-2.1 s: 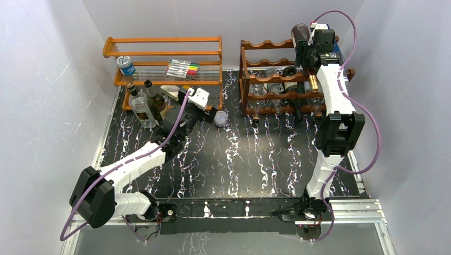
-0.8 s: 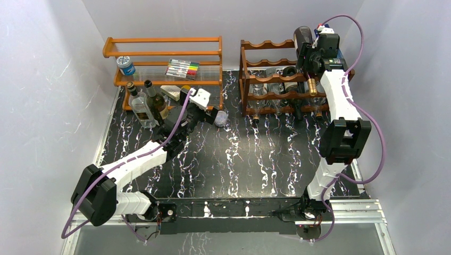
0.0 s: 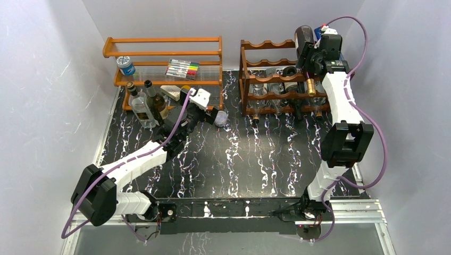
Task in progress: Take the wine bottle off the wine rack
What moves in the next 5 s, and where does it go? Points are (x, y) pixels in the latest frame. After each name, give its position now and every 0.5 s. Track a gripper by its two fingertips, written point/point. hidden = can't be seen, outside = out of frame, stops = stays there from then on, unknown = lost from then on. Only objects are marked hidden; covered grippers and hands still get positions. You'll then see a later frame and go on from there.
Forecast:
dark wine bottle with gold foil: (307, 55) (297, 54) (290, 66) (288, 71) (284, 75) (274, 79) (249, 106) (234, 130) (232, 141) (230, 146) (226, 146)
robot's left gripper: (200, 93)/(219, 105) (200, 93)/(219, 105) (200, 93)/(219, 105) (202, 95)/(220, 107) (202, 95)/(220, 107) (202, 96)/(220, 108) (205, 97)/(223, 110) (207, 115)/(221, 134) (216, 133)/(222, 155) (230, 134)/(233, 156) (237, 138)/(238, 152)
robot's right gripper: (297, 62)/(312, 66) (294, 60)/(308, 64) (289, 61)/(303, 66) (283, 72)/(295, 78) (284, 73)/(296, 79) (279, 80)/(290, 86) (267, 87)/(276, 90) (237, 119)/(247, 121) (231, 141)/(241, 140) (233, 145)/(242, 144) (230, 148)/(240, 146)

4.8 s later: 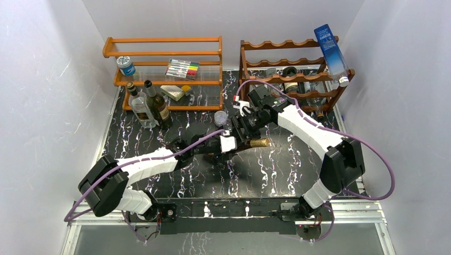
dark wine bottle with gold foil: (228, 147) (223, 144) (218, 140) (215, 142) (213, 143) (212, 143) (210, 143) (206, 138) (195, 121) (189, 106) (184, 106)
robot's left gripper: (237, 137)/(238, 153) (231, 141)/(234, 156) (220, 132)/(229, 144) (220, 131)/(229, 143) (224, 104)/(238, 121) (226, 114)/(239, 127) (229, 117)/(234, 123) (214, 107)/(219, 110) (188, 90)/(194, 92) (179, 86)/(185, 88) (172, 87)/(178, 89)
robot's right gripper: (231, 148)/(240, 146) (236, 122)/(250, 121) (245, 107)/(258, 106) (229, 114)/(236, 113) (226, 115)/(231, 114) (225, 115)/(231, 113) (223, 108)/(239, 104) (246, 87)/(266, 84) (256, 89)/(278, 87) (255, 91)/(277, 89) (252, 93)/(274, 91)

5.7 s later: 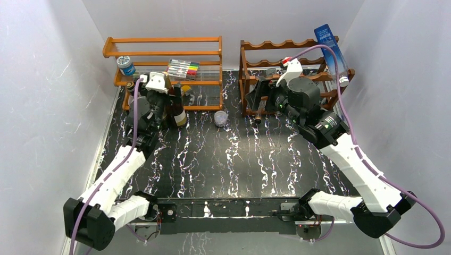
robot's left gripper: (157, 76)/(181, 81) (196, 89)/(216, 101) (213, 103)/(231, 119) (217, 107)/(234, 124) (219, 109)/(235, 126) stops
robot's right gripper: (247, 96)/(269, 93) (265, 86)/(290, 82) (301, 59)/(326, 55) (324, 56)/(349, 51) (325, 64)/(348, 58) (326, 61)/(346, 56) (323, 59)/(342, 55) (320, 60)/(339, 58) (321, 59)/(338, 62) (328, 54)/(341, 62) (326, 53)/(333, 65)

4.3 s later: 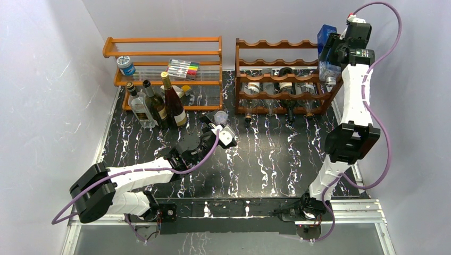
blue square bottle: (328, 55) (330, 56) (324, 56) (311, 49) (247, 81) (245, 95) (237, 123) (234, 139) (234, 143) (230, 147) (222, 153)
robot's left gripper: (221, 111)/(236, 128) (222, 111)/(236, 129) (222, 111)/(236, 129) (222, 112)/(236, 130) (217, 108)/(233, 125) (220, 107)/(234, 129) (230, 124)/(235, 148) (235, 129)/(236, 152) (242, 134)/(243, 151) (238, 137)/(240, 152) (227, 143)/(231, 156)
robot's right gripper: (322, 57)/(339, 61) (330, 54)/(341, 64) (325, 50)/(332, 62) (304, 46)/(311, 56) (248, 85)/(257, 89) (248, 98)/(255, 101) (236, 128)/(245, 128) (236, 139)/(244, 138) (235, 140)/(244, 139) (234, 141)/(244, 139) (241, 116)/(256, 113)

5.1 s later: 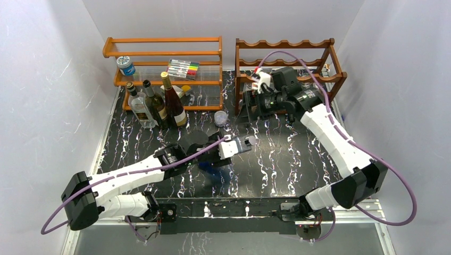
blue square bottle: (221, 155) (202, 118) (197, 107) (195, 103) (192, 104) stops
robot's left gripper: (228, 143)/(232, 157) (215, 125)/(225, 136) (191, 100)/(204, 103) (190, 96)/(202, 98) (187, 98)/(202, 100) (179, 90)/(201, 95) (179, 86)/(202, 95) (183, 100)/(203, 112) stops
robot's right gripper: (237, 122)/(251, 118) (271, 90)/(290, 90) (271, 93)/(291, 93) (271, 94)/(291, 93) (268, 98)/(287, 98) (268, 107)/(287, 107) (270, 125)/(285, 126) (272, 122)/(284, 125) (269, 115)/(280, 120) (269, 111)/(278, 115) (269, 109)/(275, 112)

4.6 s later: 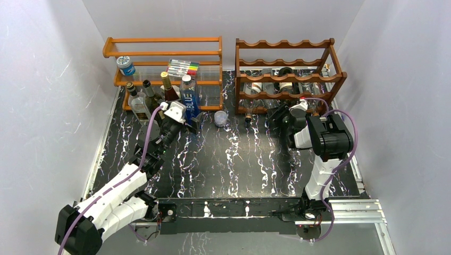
clear glass bottle: (269, 94) (269, 94) (269, 94) (270, 100) (273, 109) (278, 116) (279, 125) (274, 129) (260, 141) (252, 147) (252, 147)
robot's left gripper: (184, 100)/(204, 112) (185, 100)/(204, 113) (185, 100)/(205, 113) (186, 100)/(205, 113) (188, 101)/(207, 115) (191, 103)/(209, 116) (199, 107)/(216, 122) (242, 125)/(248, 147) (262, 132)/(261, 154) (269, 139)/(267, 157) (268, 147)/(266, 158)
robot's right gripper: (269, 109)/(276, 114) (268, 109)/(273, 113) (269, 108)/(273, 110) (271, 115)/(275, 117) (275, 123)/(281, 125) (282, 132)/(289, 134) (286, 138)/(292, 140) (282, 139)/(289, 141) (273, 148)/(279, 148) (270, 151)/(276, 150) (269, 151)/(276, 150)

